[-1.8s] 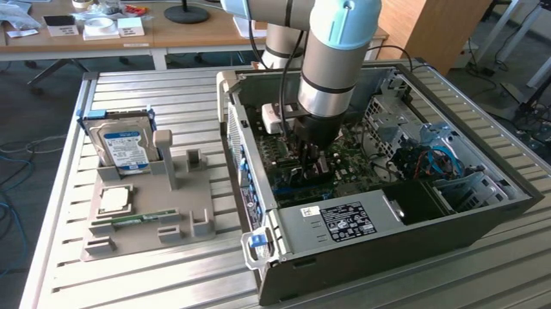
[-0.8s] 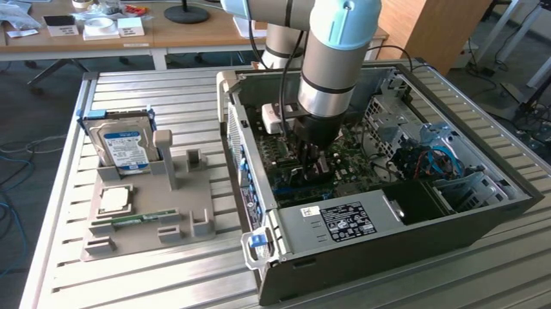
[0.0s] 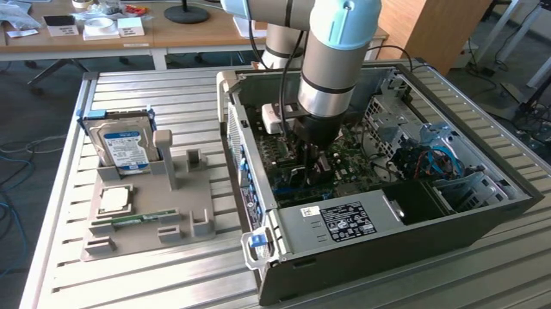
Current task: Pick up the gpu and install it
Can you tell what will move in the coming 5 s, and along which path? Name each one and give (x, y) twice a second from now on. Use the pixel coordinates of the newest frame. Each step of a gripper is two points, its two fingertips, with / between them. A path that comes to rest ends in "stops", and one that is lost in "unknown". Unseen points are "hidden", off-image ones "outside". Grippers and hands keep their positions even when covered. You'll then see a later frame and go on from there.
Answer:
gripper: (300, 168)/(308, 187) (301, 165)/(309, 185) (303, 158)/(311, 177) (305, 150)/(314, 169) (307, 142)/(316, 162) (308, 138)/(317, 158) (309, 135)/(318, 155) stops

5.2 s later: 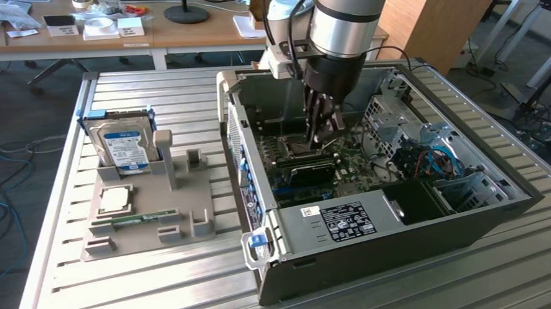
gripper: (311, 141)/(315, 150) (312, 144)/(313, 146) (313, 145)/(313, 145) (312, 150)/(312, 151) (312, 150)/(312, 150) (311, 149)/(311, 149) (310, 152)/(310, 153) stops

